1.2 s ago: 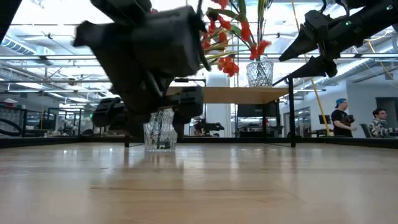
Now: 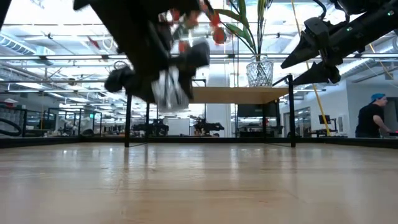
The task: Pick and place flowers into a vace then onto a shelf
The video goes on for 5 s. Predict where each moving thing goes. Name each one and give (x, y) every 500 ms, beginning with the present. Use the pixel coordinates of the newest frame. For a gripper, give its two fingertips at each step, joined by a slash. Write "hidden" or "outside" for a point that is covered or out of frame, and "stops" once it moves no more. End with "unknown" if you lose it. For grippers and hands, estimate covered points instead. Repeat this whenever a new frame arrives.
small cut-glass vase: (169, 88) (170, 52) (172, 45) (180, 68) (186, 76) (191, 76) stops
bunch of red flowers: (163, 29) (164, 3) (165, 1) (173, 23) (178, 32) (184, 35) stops
robot's left gripper: (164, 107)/(190, 102) (165, 41)/(187, 32) (169, 55)/(187, 52) (176, 77)/(194, 75) (180, 88)/(199, 87) (181, 96)/(200, 95) (180, 96)/(202, 95) (184, 94)/(205, 94) (184, 91)/(210, 90) (194, 58)/(222, 44) (211, 30)/outside
robot's right gripper: (283, 63)/(292, 78) (283, 64)/(293, 79) (283, 63)/(293, 79) (283, 63)/(293, 80) (284, 69)/(296, 86) (284, 68)/(295, 85) (285, 68)/(295, 85) (285, 68)/(295, 85) (285, 68)/(295, 85) (284, 60)/(293, 80) (287, 58)/(291, 73)

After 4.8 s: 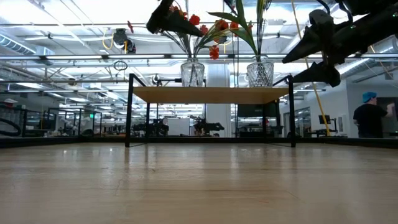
robot's left gripper: (203, 36)/(229, 6) (208, 30)/outside (202, 20)/(203, 19) (149, 38)/(149, 38) (112, 64)/(112, 64) (107, 85)/(108, 83) stops
robot's right gripper: (284, 59)/(292, 76) (293, 56)/(293, 57) (307, 24)/(307, 24) (316, 33)/(316, 33) (316, 47)/(316, 47) (317, 79)/(317, 79) (303, 65)/(303, 65) stops

